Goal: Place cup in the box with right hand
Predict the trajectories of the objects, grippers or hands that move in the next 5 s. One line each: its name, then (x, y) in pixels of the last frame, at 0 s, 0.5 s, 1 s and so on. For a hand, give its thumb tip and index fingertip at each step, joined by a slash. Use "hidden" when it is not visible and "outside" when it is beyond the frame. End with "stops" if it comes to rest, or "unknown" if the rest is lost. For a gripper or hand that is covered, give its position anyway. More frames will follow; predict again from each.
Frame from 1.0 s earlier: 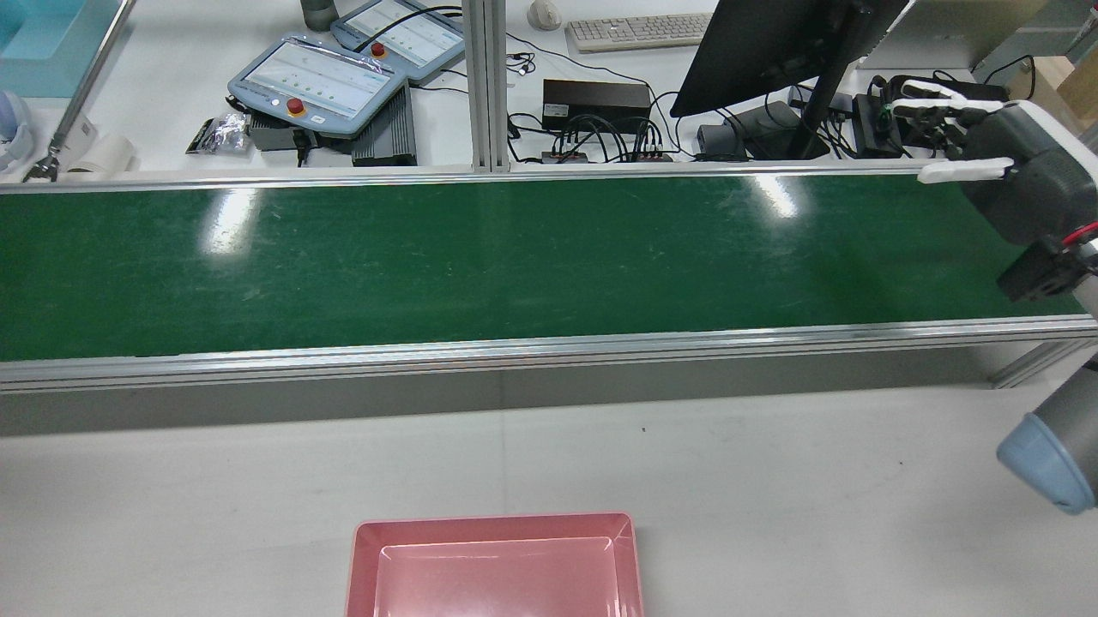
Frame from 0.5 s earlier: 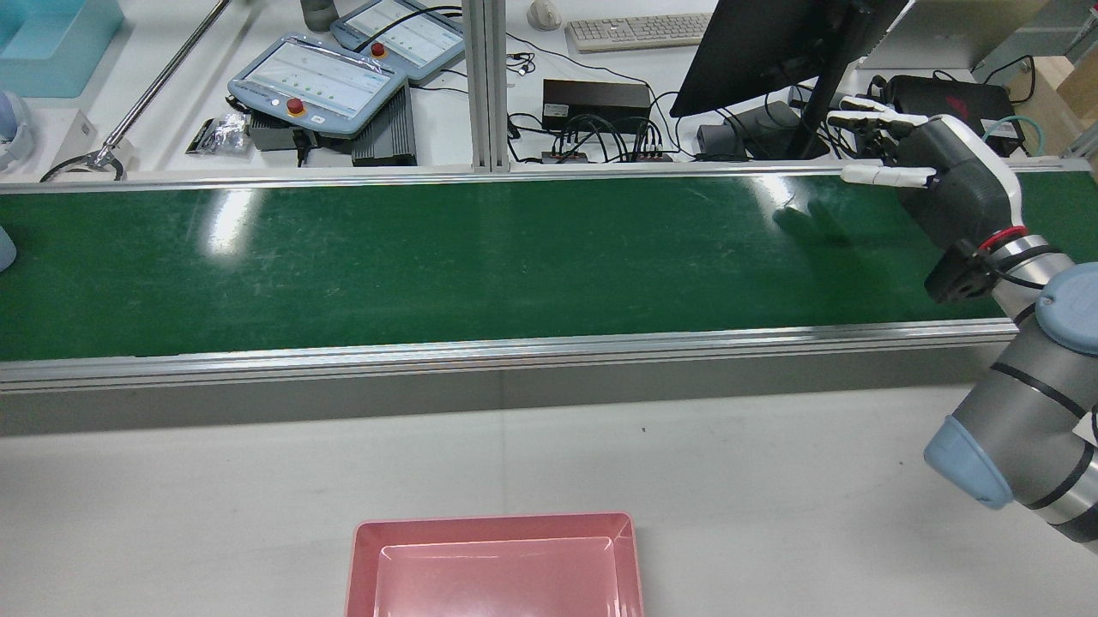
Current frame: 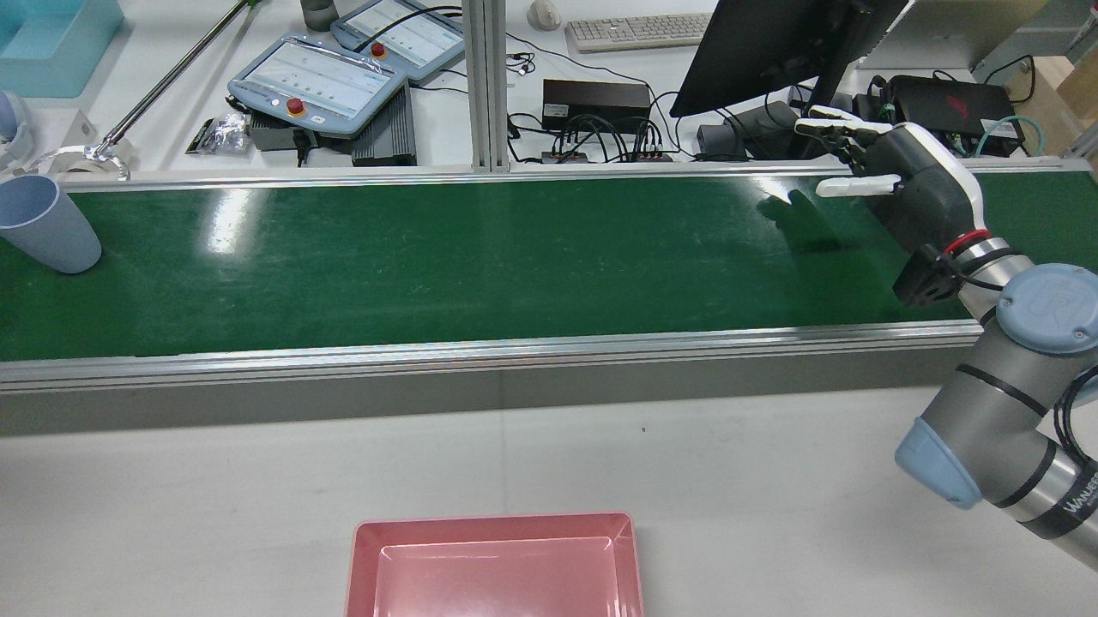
light blue plastic cup: (48, 223) (135, 220) (223, 218) (311, 215) (396, 212) (480, 210) (567, 208) (652, 205) (727, 202) (787, 199) (825, 193)
right five-fingered robot hand: (818, 189)/(796, 127) (789, 215)/(771, 147) (777, 226)/(761, 153) (780, 222)/(762, 148) (773, 215)/(759, 144) (767, 212)/(756, 140) (763, 223)/(747, 150) (759, 239)/(739, 164) (761, 236)/(744, 169) (772, 224)/(763, 172) (787, 211)/(779, 171)

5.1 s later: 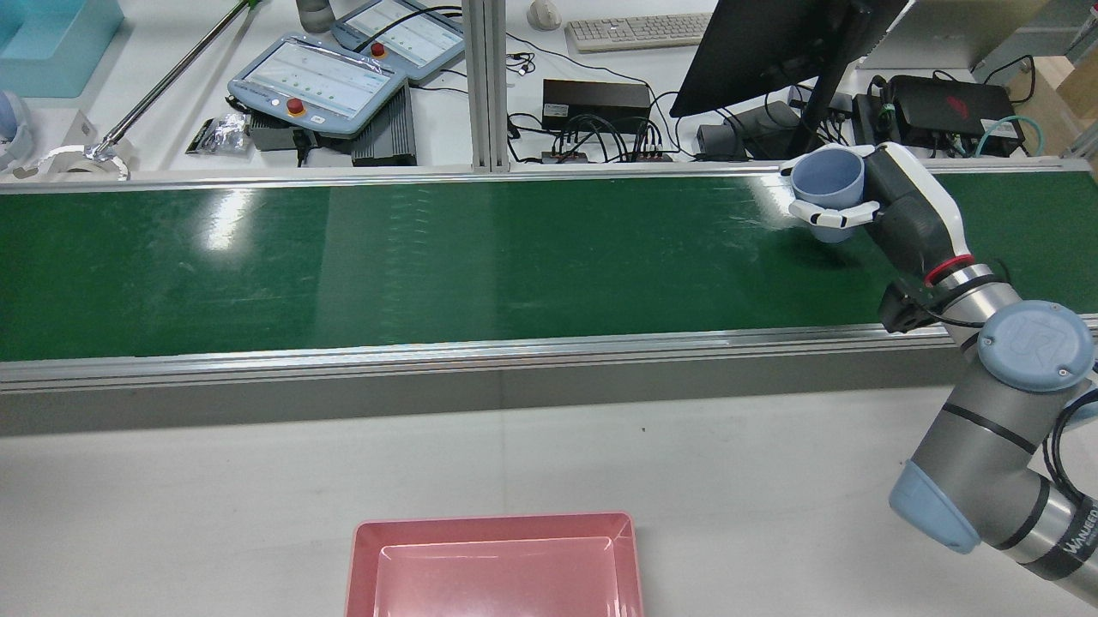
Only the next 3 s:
light blue plastic cup: (829, 190) (784, 188) (640, 347) (582, 503) (552, 567) (569, 575) (564, 583)
right five-fingered robot hand: (793, 207)/(782, 170) (744, 217)/(723, 164) (607, 397)/(575, 323) (594, 551)/(517, 474) (580, 615)/(487, 525) (579, 615)/(494, 484) (653, 497)/(582, 359)

